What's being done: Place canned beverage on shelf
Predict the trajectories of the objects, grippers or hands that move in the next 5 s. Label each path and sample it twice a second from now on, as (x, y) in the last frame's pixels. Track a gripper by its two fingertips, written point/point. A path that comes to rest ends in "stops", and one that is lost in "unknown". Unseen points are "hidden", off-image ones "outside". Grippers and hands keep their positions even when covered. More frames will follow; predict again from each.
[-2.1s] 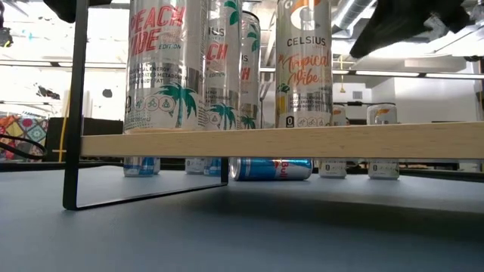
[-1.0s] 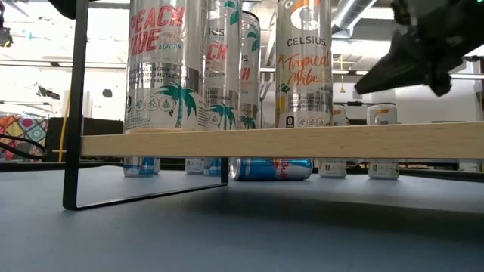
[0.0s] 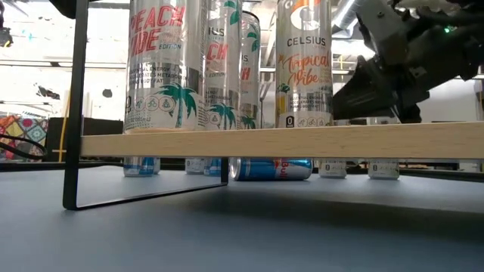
Celsius Tropical Vibe can: (304, 63) (298, 63) (293, 62) (275, 61) (258, 60) (250, 58) (248, 58) stops
right gripper: (319, 113)/(323, 117) (312, 100)/(315, 105) (304, 87)/(308, 92) (290, 97)/(294, 103) (280, 101)/(284, 107) (294, 100)/(300, 108) (290, 106)/(296, 114) (275, 110)/(281, 117) (275, 108)/(280, 115) (273, 105)/(278, 113) (271, 103)/(277, 110)

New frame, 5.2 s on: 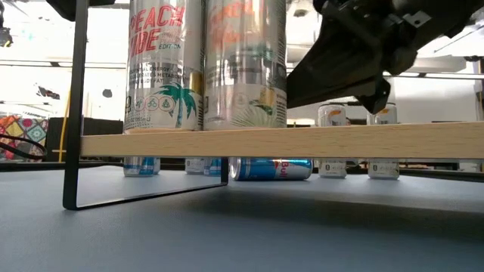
right gripper: (271, 102)/(276, 110) (268, 99)/(273, 106) (265, 96)/(271, 103) (267, 98)/(273, 106) (274, 107)/(280, 115) outside outside outside outside (346, 60)/(349, 57) (337, 74)/(341, 72)

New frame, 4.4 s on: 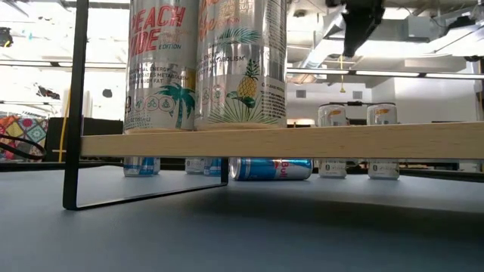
Celsius Tropical Vibe can: (332, 141) (332, 141) (332, 141) (332, 141) (332, 141) (332, 141) (333, 133) (340, 93) (346, 53) (342, 42) (336, 38)
right gripper: (347, 57)/(351, 54) (339, 71)/(343, 69) (331, 86)/(335, 83) (325, 99)/(329, 97) (330, 109)/(333, 108) (331, 118)/(334, 117) (332, 113)/(336, 114) (340, 64)/(346, 66) (347, 15)/(356, 19) (346, 4)/(355, 6) (343, 2)/(351, 3)

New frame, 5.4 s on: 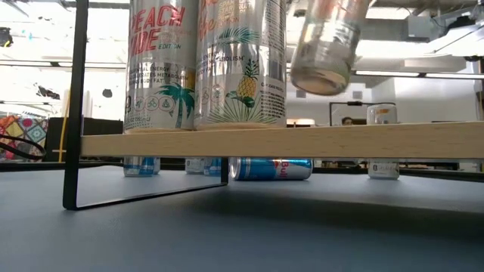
Celsius Tropical Vibe can: (241, 57) (232, 56) (223, 56) stops
Celsius Tropical Vibe can: (331, 35) (303, 42) (296, 52) (303, 60) (312, 60) (318, 59) stops
right gripper: (341, 0)/(349, 0) outside outside (305, 4)/(312, 8) outside outside outside outside outside outside outside

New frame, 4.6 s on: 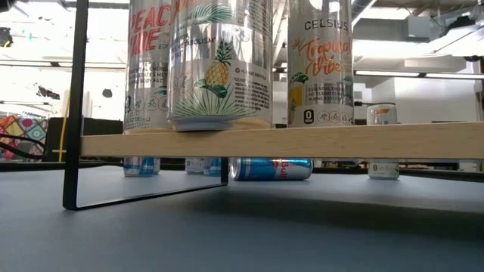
Celsius Tropical Vibe can: (222, 56) (222, 56) (222, 56) (222, 56) (223, 56) (223, 56) (227, 56) (232, 57) stops
right gripper: outside outside outside outside outside outside outside (254, 24)/(268, 35) (292, 36)/(305, 45) (373, 62)/(384, 71) outside

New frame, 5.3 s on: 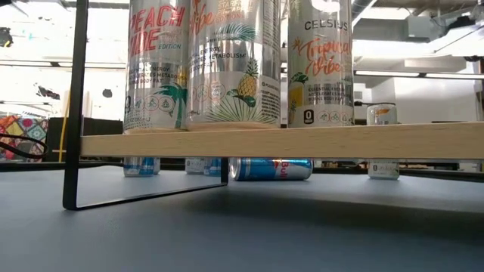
Celsius Tropical Vibe can: (321, 62) (321, 62) (321, 62) (321, 62) (317, 62) (308, 62) (300, 61) (293, 61) (286, 61) (278, 61) (271, 63)
right gripper: outside (346, 80)/(351, 86) (342, 82)/(347, 88) (336, 85)/(340, 92) (326, 76)/(331, 84) (319, 65)/(324, 72) (323, 51)/(328, 58) (325, 32)/(329, 40) (326, 13)/(331, 22) (320, 3)/(325, 9) (311, 7)/(316, 9)

